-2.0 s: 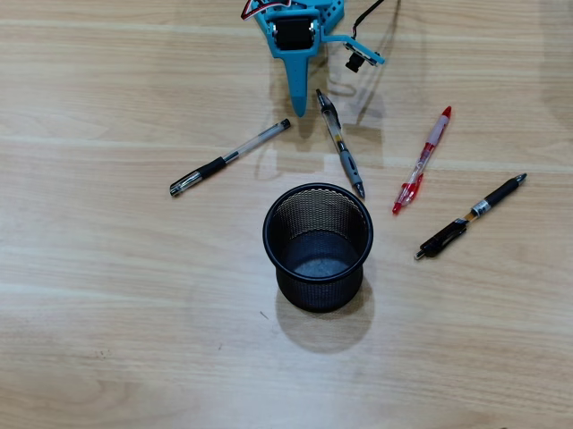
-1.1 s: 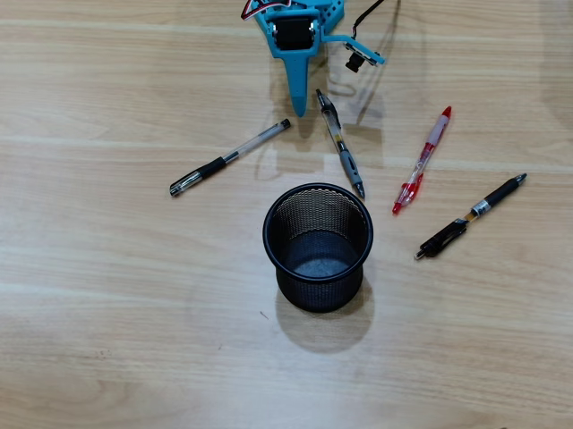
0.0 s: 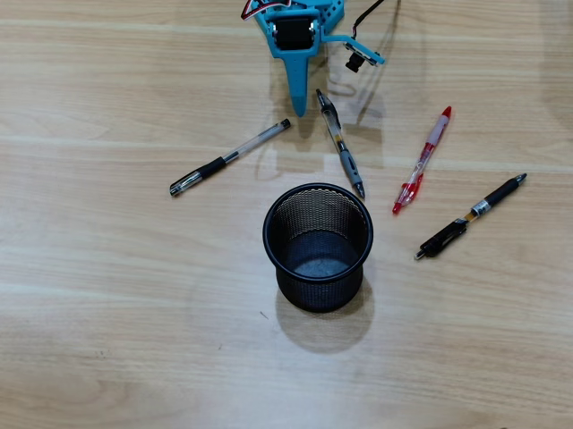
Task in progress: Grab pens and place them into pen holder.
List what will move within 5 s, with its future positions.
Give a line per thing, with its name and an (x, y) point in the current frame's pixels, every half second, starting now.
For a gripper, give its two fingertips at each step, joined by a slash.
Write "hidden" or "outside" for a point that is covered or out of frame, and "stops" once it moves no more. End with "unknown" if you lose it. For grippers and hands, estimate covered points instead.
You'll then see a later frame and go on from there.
clear pen with black cap: (230, 158) (230, 158) (230, 158) (230, 158) (230, 158) (230, 158) (230, 158) (230, 158) (233, 160) (243, 164) (233, 139)
blue robot gripper: (300, 116)/(300, 113) (294, 111)/(295, 108) (279, 95)/(282, 94) (240, 61)/(249, 65) (241, 80)/(247, 84) (233, 97)/(245, 107) (221, 110)/(240, 129) (209, 128)/(234, 154) (205, 162)/(228, 188) (216, 186)/(223, 195) (208, 163)/(217, 172)

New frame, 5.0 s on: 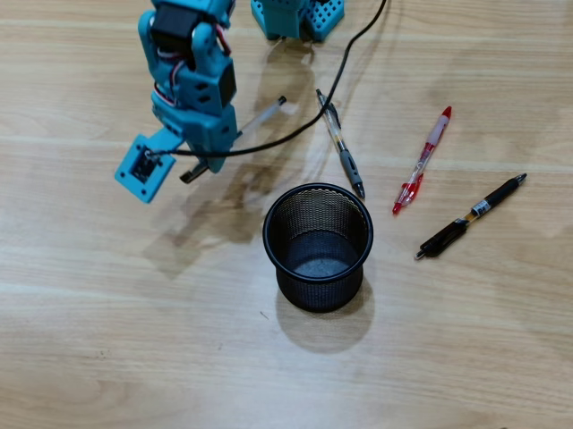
clear pen with black cap: (233, 139) (218, 88) (258, 23) (303, 148) (301, 185) (299, 221) (302, 227) (299, 231) stops
blue robot gripper: (208, 163)/(217, 172) (186, 104)/(201, 112) outside (296, 149)/(314, 148) (304, 166)/(319, 167) (313, 183)/(323, 185) (320, 100)/(330, 102) (335, 85)/(346, 85) (329, 121)/(348, 119) (322, 134)/(357, 130) (334, 157)/(365, 150)

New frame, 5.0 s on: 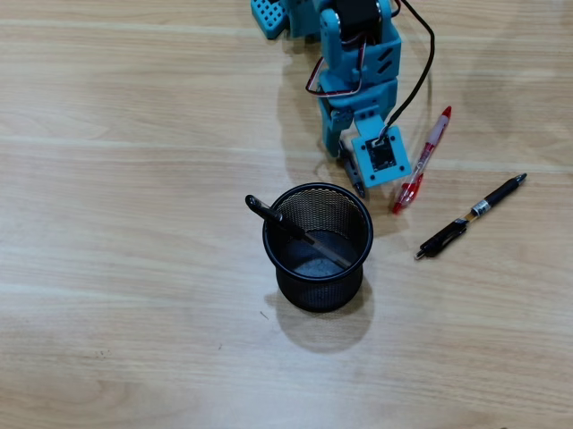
pen with grey grip: (340, 144) (363, 144) (355, 145) (358, 143) (363, 143) (360, 134) (313, 57) hidden (348, 122) (327, 167) (305, 212)
blue robot gripper: (334, 157)/(365, 150) (355, 150)/(370, 148) (351, 150)/(366, 147) (345, 156)/(372, 150) (358, 164)/(374, 161) (355, 156)/(371, 152) (310, 81)/(327, 80) outside (348, 114)/(375, 110) (356, 114)/(377, 112) (365, 114)/(378, 114)

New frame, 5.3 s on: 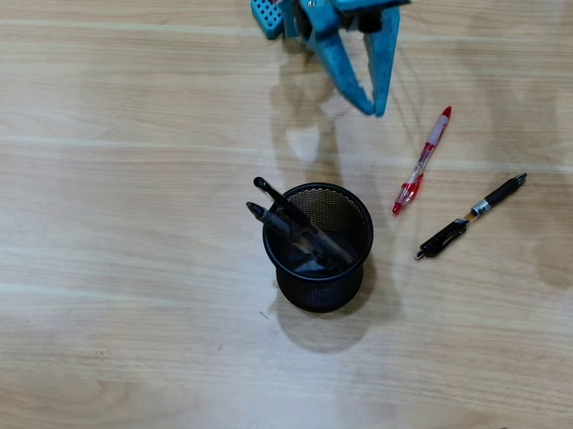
clear pen with black cap: (304, 221) (304, 221) (304, 221) (304, 221) (304, 221) (304, 221) (304, 221) (303, 225) (301, 230) stops
red pen: (423, 161) (423, 161) (423, 161) (423, 161) (423, 161) (423, 161) (423, 161) (427, 161) (433, 160) (418, 122) (397, 93)
blue robot gripper: (370, 114)/(380, 115) (423, 80)/(432, 83) (457, 75)/(473, 78) (442, 100)/(483, 109) (411, 107)/(473, 130) (406, 146)/(464, 166) (387, 152)/(443, 176) (398, 160)/(438, 178) (417, 171)/(437, 180) (409, 138)/(422, 143) (390, 108)/(406, 111)

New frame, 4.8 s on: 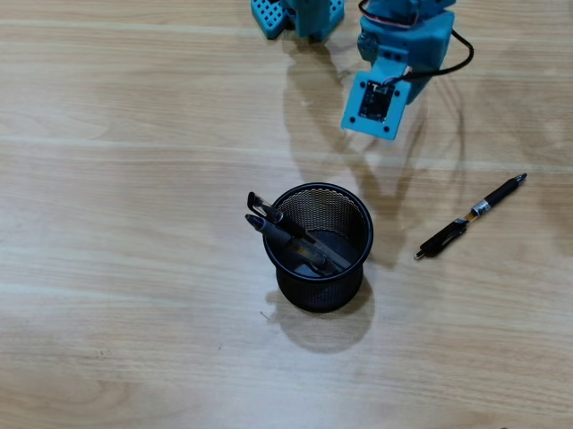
red pen: (401, 84) (387, 110) (370, 147) (354, 193) (343, 248) (336, 258) (321, 256) (307, 254) (298, 253) stops
black retractable pen: (471, 216) (471, 216) (471, 216) (471, 216) (471, 216) (471, 216) (471, 216) (471, 216) (468, 212) (459, 201) (450, 190)
blue robot gripper: (393, 100)/(407, 105) (381, 119)/(400, 118) (363, 151)/(386, 147) (343, 193)/(371, 188) (331, 215)/(368, 210) (389, 165)/(399, 165) (427, 163)/(435, 159) (464, 162)/(471, 152) (486, 166)/(491, 153) (482, 179)/(484, 163) (479, 191)/(478, 174)

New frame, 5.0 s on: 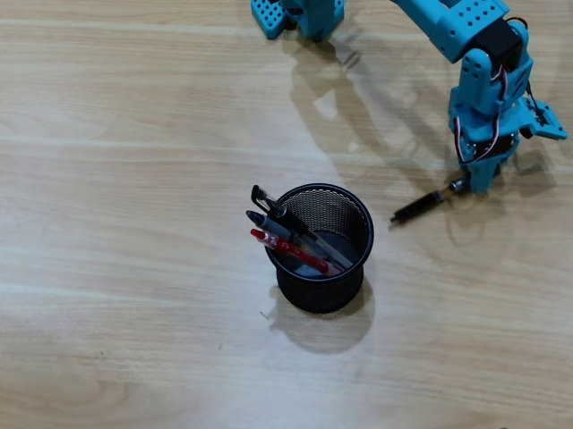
black retractable pen: (450, 190) (440, 145) (429, 100) (417, 65) (400, 69) (354, 143) (330, 206) (318, 231) (307, 232) stops
blue robot gripper: (479, 191)/(478, 174) (472, 144)/(470, 128) (466, 96)/(462, 82) (451, 59)/(451, 47) (406, 63)/(430, 57) (349, 138)/(377, 133) (315, 190)/(346, 186) (302, 174)/(338, 171) (299, 138)/(326, 136) (295, 130)/(312, 127) (292, 121)/(298, 118)

